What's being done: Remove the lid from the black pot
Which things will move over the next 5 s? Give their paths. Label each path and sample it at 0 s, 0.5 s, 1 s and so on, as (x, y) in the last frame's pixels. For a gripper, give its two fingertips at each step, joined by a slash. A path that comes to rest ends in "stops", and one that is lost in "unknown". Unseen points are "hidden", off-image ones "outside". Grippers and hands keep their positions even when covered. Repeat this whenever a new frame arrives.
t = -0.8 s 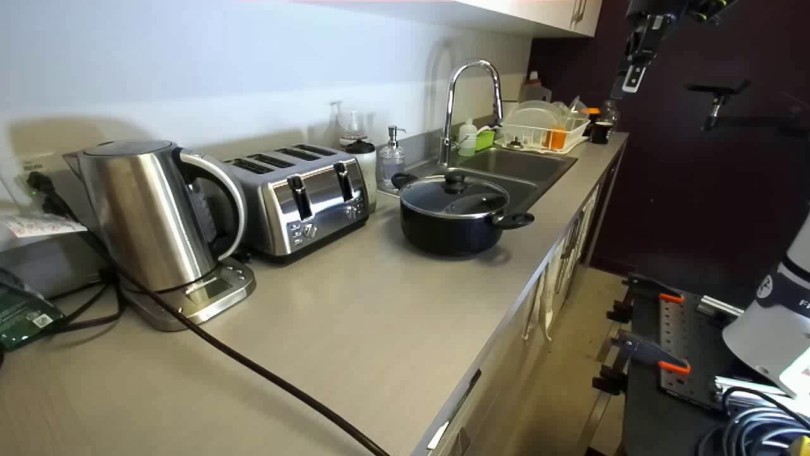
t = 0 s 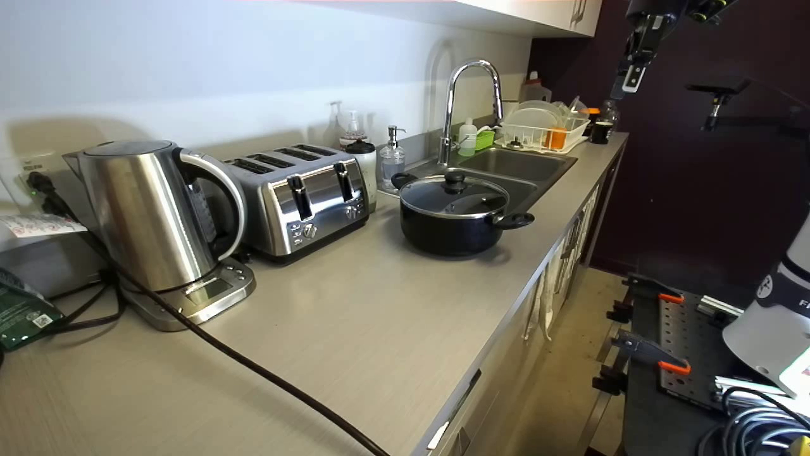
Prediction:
glass pot lid with black knob: (454, 195) (454, 195) (454, 195) (454, 195) (454, 195) (454, 195) (454, 195) (454, 195) (454, 195) (450, 180) (444, 176)
robot gripper: (629, 91)/(621, 76) (628, 92)/(620, 77) (605, 103)/(600, 86) (561, 132)/(560, 113) (523, 151)/(526, 130) (491, 167)/(496, 144) (466, 180)/(473, 157) (453, 185)/(459, 167) (452, 185)/(455, 176) (448, 167)/(452, 160) (446, 162)/(443, 154)

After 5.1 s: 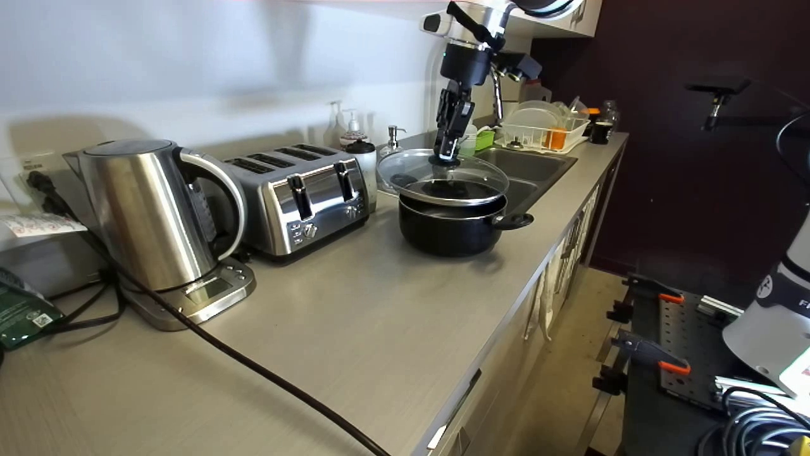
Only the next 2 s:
glass pot lid with black knob: (443, 176) (436, 224) (430, 271) (420, 291) (410, 306)
robot gripper: (445, 161)/(442, 153) (440, 208)/(432, 198) (434, 256)/(423, 244) (425, 277)/(413, 264) (416, 293)/(404, 281)

